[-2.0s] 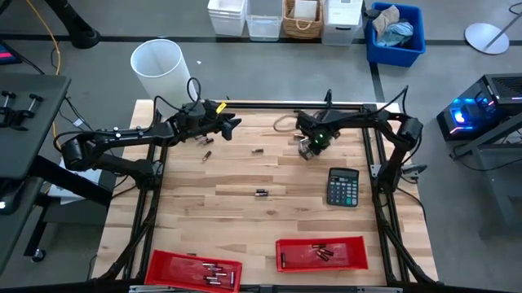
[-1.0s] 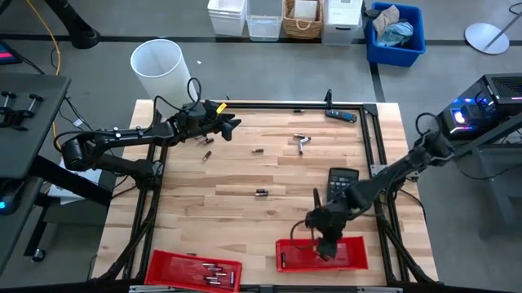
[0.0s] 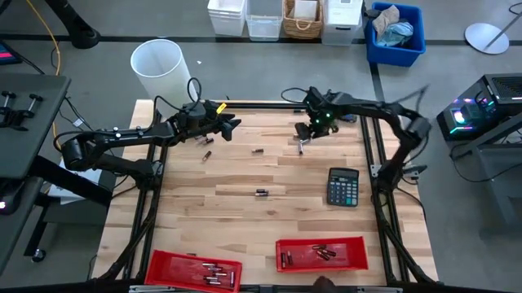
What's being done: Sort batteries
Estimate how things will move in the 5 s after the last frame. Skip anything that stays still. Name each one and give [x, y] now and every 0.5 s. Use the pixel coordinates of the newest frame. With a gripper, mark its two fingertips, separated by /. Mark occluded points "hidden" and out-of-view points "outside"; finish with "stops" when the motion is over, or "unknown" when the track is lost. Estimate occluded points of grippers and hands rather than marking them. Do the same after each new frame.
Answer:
black and copper battery: [192, 255] [192, 255] [192, 255] [192, 255] [192, 255] [192, 255] [192, 255] [192, 254] [191, 252] [190, 248] [191, 242]
robot's left gripper: [235, 116]/[241, 120] [244, 134]/[249, 141] [254, 133]/[259, 141] [264, 147]/[265, 157] [257, 142]/[260, 151] [256, 149]/[257, 152] [251, 149]/[251, 151] [246, 142]/[247, 152] [245, 155]/[246, 156] [217, 175]/[218, 176] [202, 246]/[201, 247]
robot's right gripper: [302, 139]/[311, 138] [304, 134]/[313, 133] [307, 124]/[316, 124] [308, 125]/[316, 124] [308, 125]/[316, 124] [307, 125]/[316, 124] [306, 124]/[315, 123] [305, 122]/[314, 122] [303, 125]/[312, 124] stops

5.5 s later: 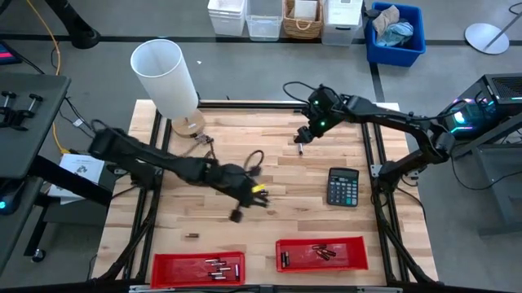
black and copper battery: hidden [294, 249] [297, 256] [305, 256] [301, 249] [300, 248] [300, 248] [300, 248] hidden [300, 248] [300, 248]
black and copper battery: [192, 235] [193, 226] [195, 216] [197, 204] hidden hidden hidden hidden hidden [316, 256] [332, 250]
robot's left gripper: [268, 204]/[267, 206] [297, 245]/[295, 246] [302, 253]/[295, 260] [254, 202]/[250, 212] [202, 187]/[203, 196] [201, 187]/[201, 191] [224, 196]/[224, 198] [284, 196]/[284, 198] [317, 252]/[316, 254] [309, 240]/[303, 251] [238, 157]/[243, 163]

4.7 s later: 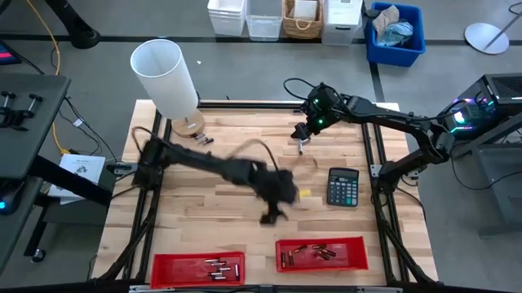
black and copper battery: [316, 256] [340, 248] stops
black and copper battery: [206, 156] hidden hidden hidden hidden hidden hidden [317, 255] stops
robot's left gripper: [291, 205]/[288, 216] [212, 159]/[218, 163] [200, 153]/[207, 157] [212, 163]/[213, 164] [273, 161]/[273, 162] [307, 241]/[306, 242] [306, 247]/[301, 258] [269, 189]/[267, 200] [263, 189]/[262, 200] [261, 192]/[260, 203] [261, 195]/[261, 197]
robot's right gripper: [291, 136]/[297, 133] [293, 135]/[298, 131] [290, 133]/[295, 128] [290, 132]/[295, 127] [289, 128]/[294, 124] [293, 113]/[297, 111] stops

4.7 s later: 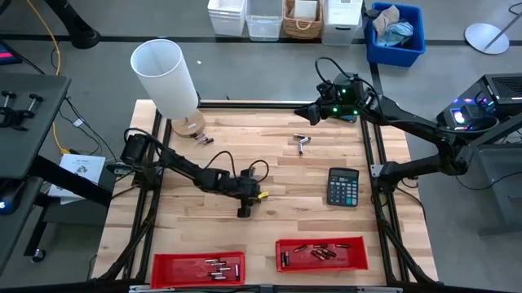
silver battery: [300, 149] [300, 149] [300, 149] [300, 149] [300, 149] [300, 149] [300, 149] [299, 159] [297, 168] hidden [301, 176]
robot's left gripper: [260, 194]/[260, 201] [275, 183]/[275, 185] [312, 242]/[311, 244] [305, 231]/[301, 244] [250, 148]/[251, 156] [239, 133]/[242, 137] [236, 125]/[240, 129] [234, 123]/[237, 127] [221, 108]/[224, 115] [223, 112]/[224, 116] [223, 113]/[224, 116]
robot's right gripper: [295, 111]/[300, 108] [295, 111]/[300, 108] [295, 111]/[300, 108] [295, 111]/[300, 108] [316, 132]/[324, 130] [314, 145]/[318, 137] [308, 141]/[310, 131] [307, 145]/[307, 144] [292, 149]/[293, 148] [259, 221]/[259, 220] [232, 265]/[231, 263]

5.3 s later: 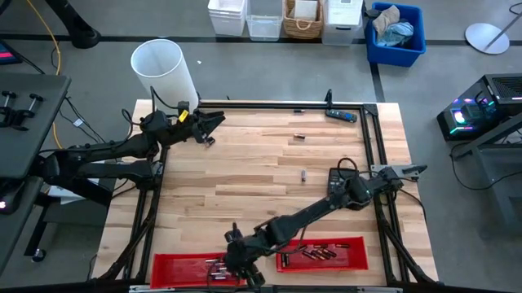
silver battery: [303, 176] hidden [303, 176] [301, 176] hidden hidden hidden hidden [217, 264] stops
robot's left gripper: [223, 113]/[224, 116] [223, 112]/[224, 115] [223, 112]/[224, 114] [223, 112]/[224, 115] [221, 108]/[223, 112] [220, 107]/[222, 109] [218, 104]/[220, 106] [218, 105]/[220, 106] [223, 113]/[225, 116] [225, 115]/[226, 117] [223, 111]/[224, 113]
robot's right gripper: [232, 274]/[228, 264] [264, 213]/[263, 199] [297, 166]/[308, 165] [295, 175]/[305, 174] [273, 174]/[274, 174] [233, 204]/[234, 202] [216, 264]/[215, 262] [221, 254]/[214, 242] [261, 175]/[262, 164] [296, 133]/[302, 125] [297, 134]/[301, 127]

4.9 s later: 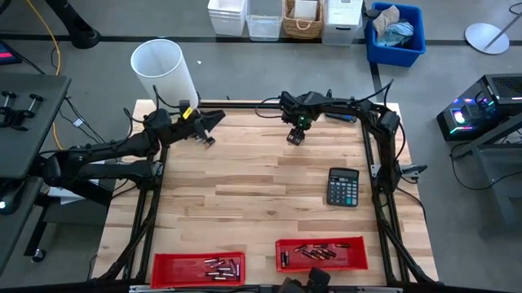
robot's right gripper: [297, 135]/[301, 127] [297, 136]/[301, 130] [298, 135]/[303, 130] [295, 141]/[300, 136] [297, 147]/[298, 146] [301, 192]/[301, 190] [310, 262]/[310, 259] [311, 257]/[313, 246] [327, 227]/[329, 219] [330, 232]/[330, 228] [326, 240]/[326, 240]

